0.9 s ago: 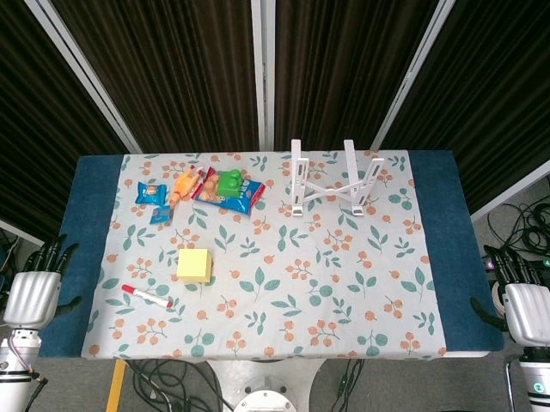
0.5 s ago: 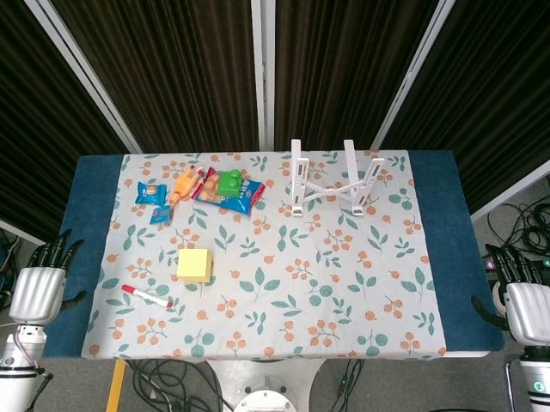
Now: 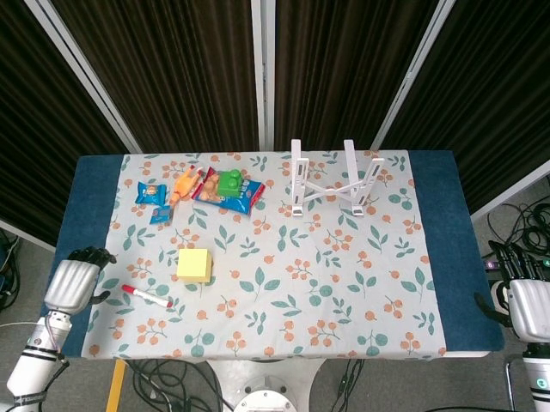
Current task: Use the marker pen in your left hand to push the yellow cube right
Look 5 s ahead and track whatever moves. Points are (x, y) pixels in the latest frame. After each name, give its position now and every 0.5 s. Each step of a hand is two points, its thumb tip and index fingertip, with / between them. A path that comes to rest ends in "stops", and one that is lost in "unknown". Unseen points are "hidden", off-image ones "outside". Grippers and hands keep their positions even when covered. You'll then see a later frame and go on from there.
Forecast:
white marker pen with red cap: (147, 296) (147, 296) (147, 296) (147, 296) (147, 295) (146, 294) (142, 288) (134, 273) (155, 270) (178, 263) (198, 253)
yellow cube: (194, 265) (194, 265) (194, 265) (194, 265) (194, 265) (194, 265) (194, 265) (194, 265) (200, 265) (217, 258) (237, 250)
left robot hand: (109, 293)/(115, 261) (132, 306)/(142, 278) (136, 303)/(145, 282) (140, 300)/(148, 287) (141, 300)/(147, 289) (140, 299)/(146, 288) (137, 293)/(140, 282) (130, 278)/(131, 267) (153, 274)/(155, 264) (176, 267)/(178, 257) (195, 257)/(199, 247)
right robot hand: (476, 294)/(490, 241) (474, 295)/(488, 243) (474, 296)/(488, 243) (473, 296)/(486, 245) (473, 297)/(486, 245) (473, 297)/(486, 245) (474, 296)/(489, 244) (481, 292)/(497, 239) (486, 292)/(503, 240) (488, 295)/(507, 243) (490, 296)/(509, 245)

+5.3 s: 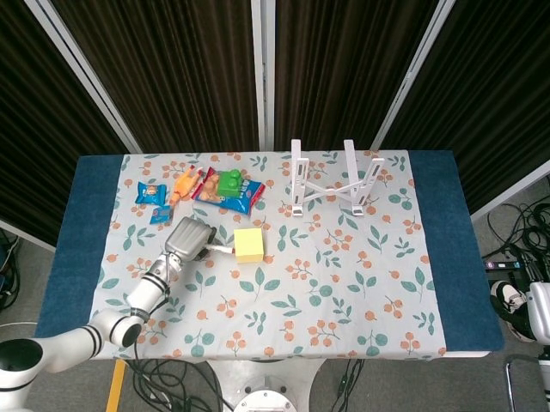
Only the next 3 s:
white marker pen with red cap: (211, 246) (230, 238) (220, 233) (238, 235) (266, 241) (252, 241) (224, 236)
yellow cube: (248, 245) (270, 239) (269, 239) (277, 241) (306, 250) (313, 252) (312, 252)
left robot hand: (207, 251)/(211, 240) (227, 241)/(231, 232) (216, 237)/(221, 227) (235, 238)/(239, 228) (262, 245)/(267, 235) (248, 244)/(252, 235) (215, 246)/(224, 227)

